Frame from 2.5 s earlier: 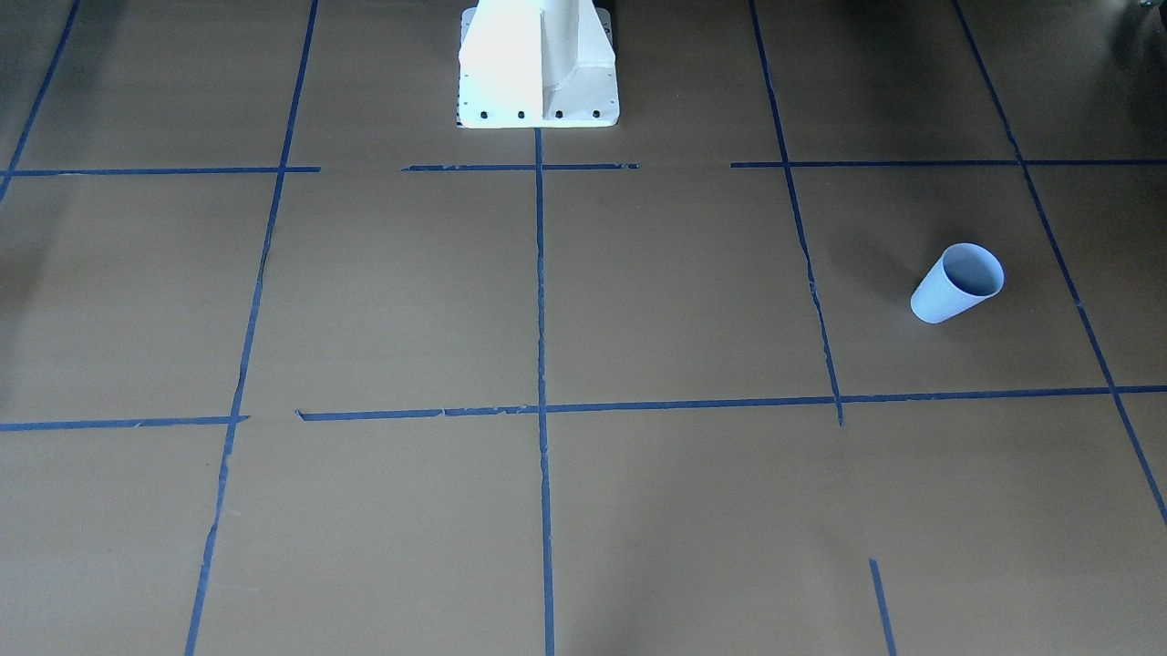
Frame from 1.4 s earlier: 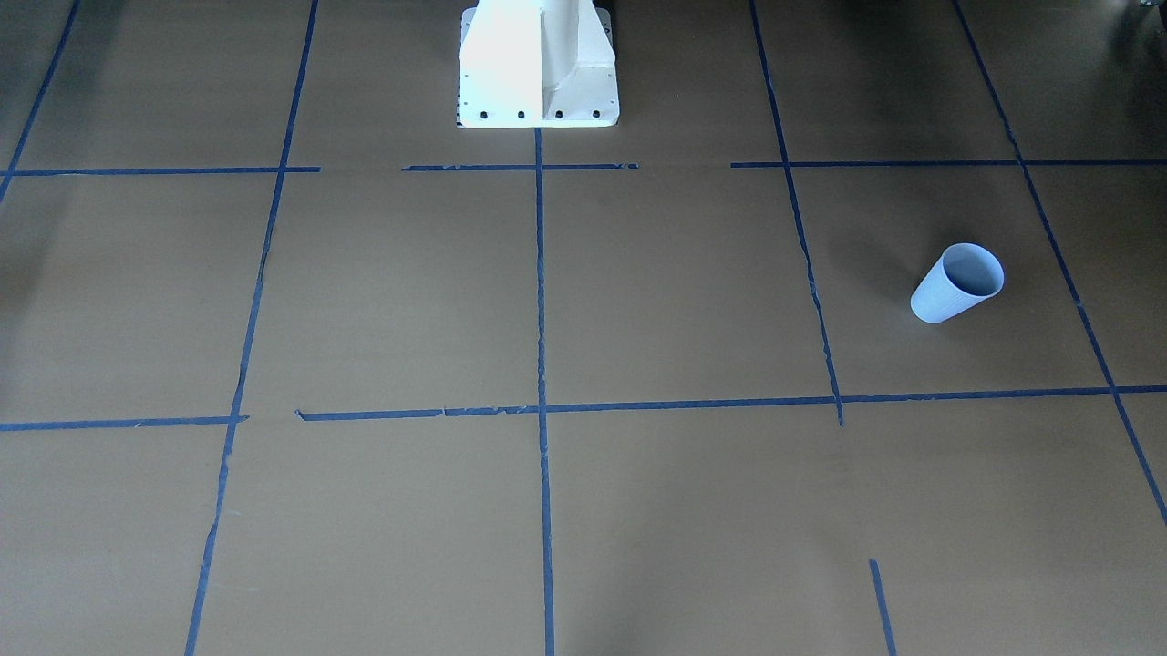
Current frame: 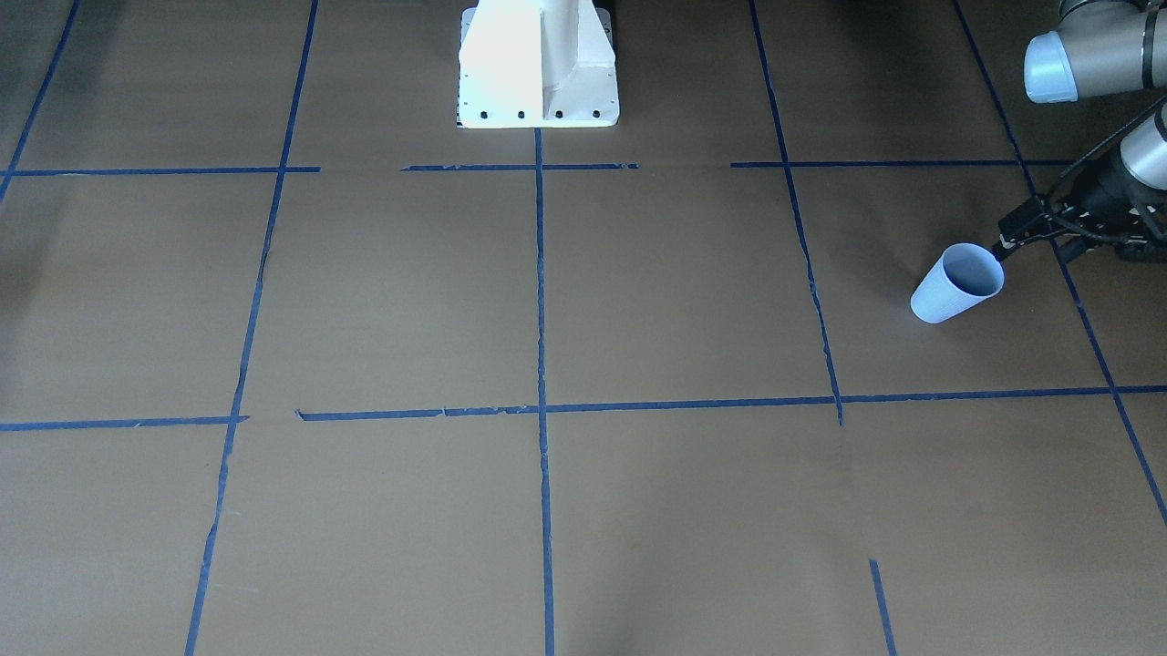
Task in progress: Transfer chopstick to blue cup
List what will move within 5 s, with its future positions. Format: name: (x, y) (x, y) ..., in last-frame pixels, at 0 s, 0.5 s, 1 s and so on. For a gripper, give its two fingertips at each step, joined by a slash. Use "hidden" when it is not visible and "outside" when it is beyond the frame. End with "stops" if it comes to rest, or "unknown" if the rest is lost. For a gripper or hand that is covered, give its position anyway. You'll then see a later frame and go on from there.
blue cup: (957, 282) (957, 282) (957, 282) (949, 275) (942, 269) (820, 256) (678, 242) (627, 256) (584, 274) (547, 288) (547, 285)
robot's left gripper: (1060, 254)/(998, 252) (1039, 268)/(980, 266) (1021, 275)/(963, 273) (1003, 281)/(972, 282) (974, 275)/(971, 275) (911, 240)/(908, 240) (706, 234)/(703, 235) (597, 273)/(595, 273) (572, 277)/(569, 278) (590, 264)/(546, 275) (655, 226)/(589, 242)

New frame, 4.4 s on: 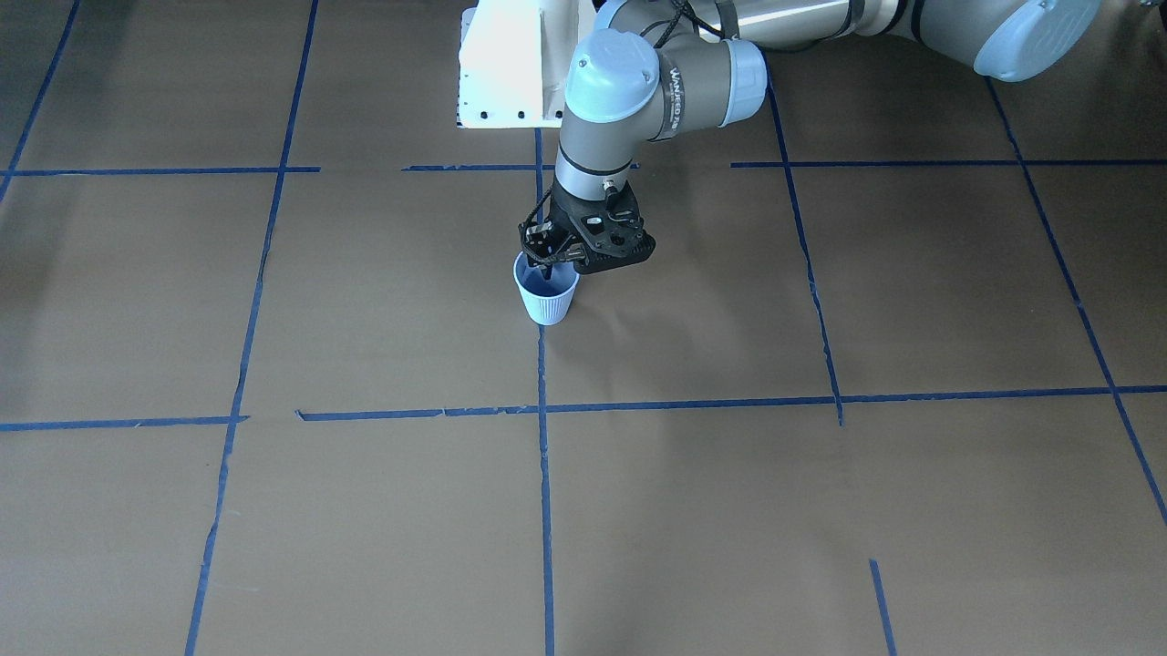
robot's left gripper: (586, 268)/(550, 276) (639, 235)/(573, 251) (719, 201)/(650, 215) (737, 188)/(669, 202) (740, 187)/(672, 201) (740, 188)/(672, 201) (742, 184)/(674, 197) (745, 180)/(676, 192) (773, 174)/(703, 183) (783, 173)/(712, 181) (788, 171)/(717, 179)

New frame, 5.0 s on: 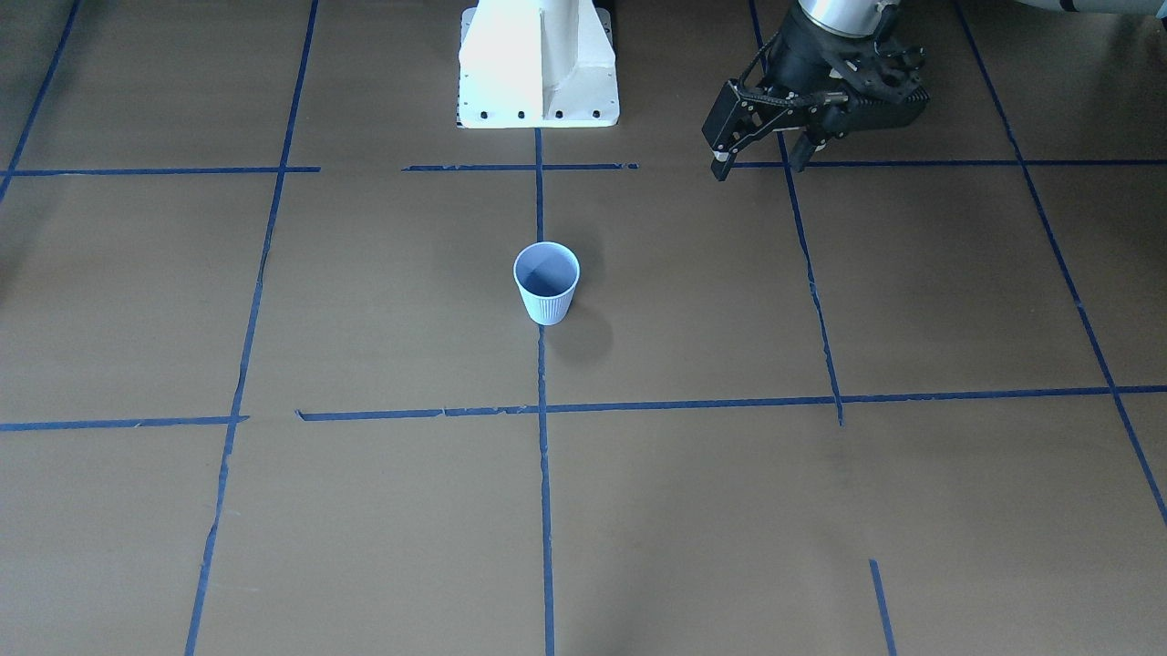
robot's left gripper: (788, 171)/(717, 179) (792, 168)/(722, 176) (796, 163)/(726, 171) (796, 162)/(725, 170) (795, 160)/(725, 167) (795, 158)/(724, 165) (793, 155)/(722, 161) stops

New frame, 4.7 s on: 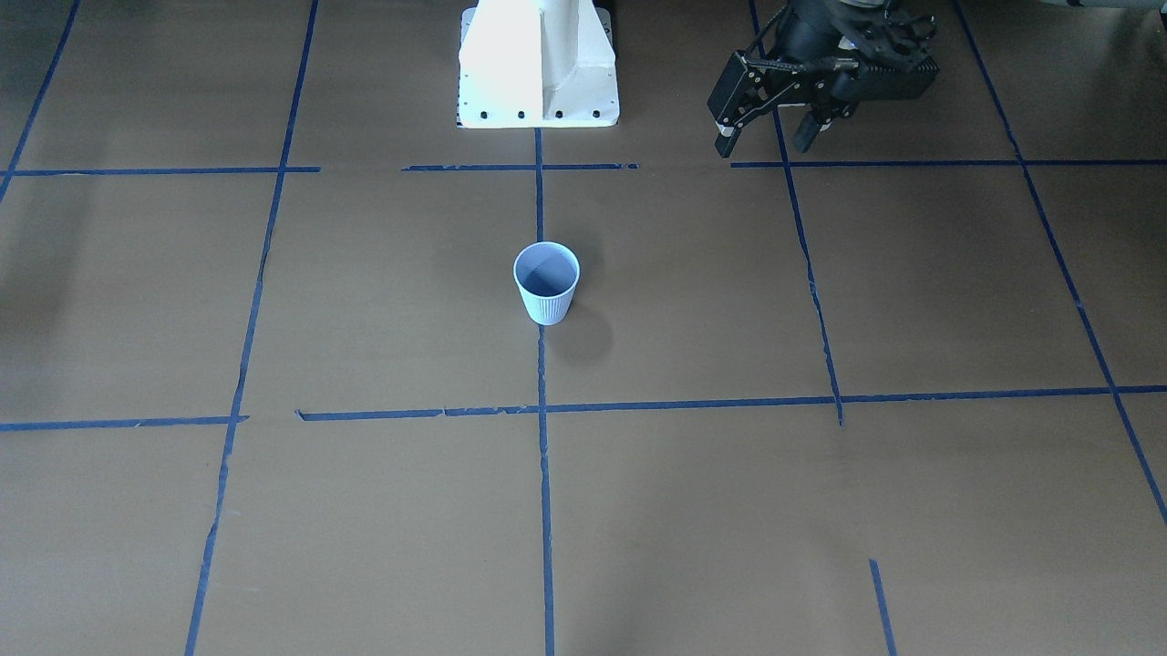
pink chopstick: hidden hidden hidden (301, 180) (418, 179) (537, 178) (551, 206) (563, 232) stops
robot's left gripper: (792, 152)/(721, 156) (801, 152)/(730, 157) (854, 156)/(782, 161) (967, 166)/(891, 171) (1047, 162)/(967, 164) (1061, 159)/(981, 160) (1062, 159)/(981, 160) (1062, 160)/(982, 162) (1076, 159)/(996, 161) outside/(1090, 178) outside
robot's right gripper: outside outside (55, 132)/(51, 127) (299, 115)/(293, 111) (477, 104)/(471, 101) (552, 119)/(545, 117) (574, 147)/(568, 145) (592, 160)/(557, 149) (518, 166)/(446, 152) (306, 248)/(230, 242) (63, 268)/outside

